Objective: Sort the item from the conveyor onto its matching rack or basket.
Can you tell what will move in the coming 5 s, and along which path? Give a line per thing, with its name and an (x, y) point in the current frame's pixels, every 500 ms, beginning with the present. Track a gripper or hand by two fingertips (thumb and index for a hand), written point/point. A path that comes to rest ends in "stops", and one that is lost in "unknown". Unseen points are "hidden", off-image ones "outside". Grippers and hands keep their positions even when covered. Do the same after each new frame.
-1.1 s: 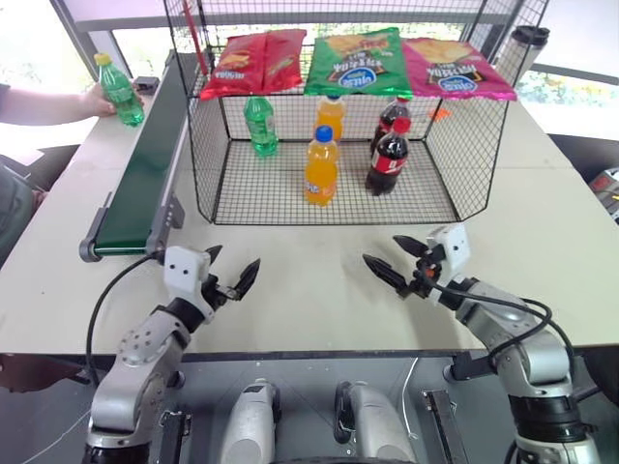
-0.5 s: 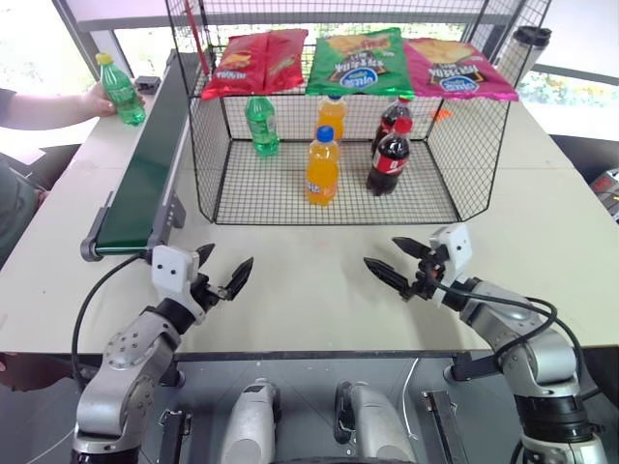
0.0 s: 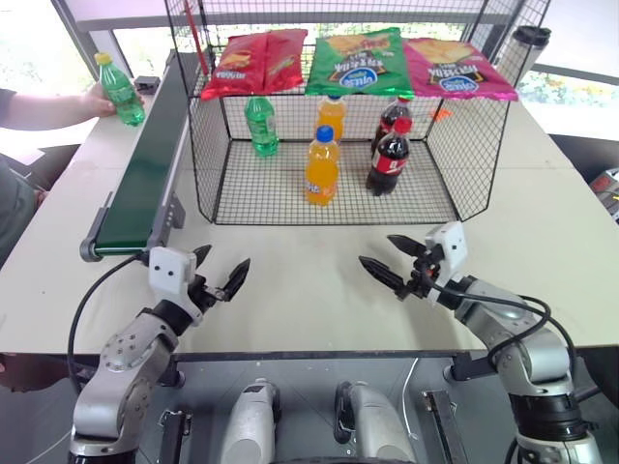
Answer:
green soda bottle with yellow cap: (120, 91) (127, 31) (165, 48) (159, 66) (143, 92) (129, 118) (113, 152) (103, 175) (179, 166) (265, 160) (251, 160)
left gripper: (212, 245)/(251, 258) (211, 246)/(250, 258) (212, 242)/(251, 255) (208, 235)/(249, 248) (127, 200)/(177, 206) (91, 189)/(141, 192) (91, 180)/(140, 182) (95, 179)/(140, 176) (171, 172)/(214, 173) (254, 168)/(289, 173) (236, 168)/(270, 169)
right gripper: (359, 256)/(387, 236) (356, 254)/(384, 233) (356, 252)/(384, 231) (358, 249)/(385, 228) (339, 257)/(362, 224) (322, 264)/(340, 222) (323, 263)/(343, 222) (325, 259)/(345, 219) (346, 241)/(370, 205) (370, 230)/(398, 197) (366, 232)/(397, 200)
human hand: (115, 108)/(143, 101) (126, 50)/(148, 40) (155, 54)/(152, 34) outside outside outside outside outside outside outside outside

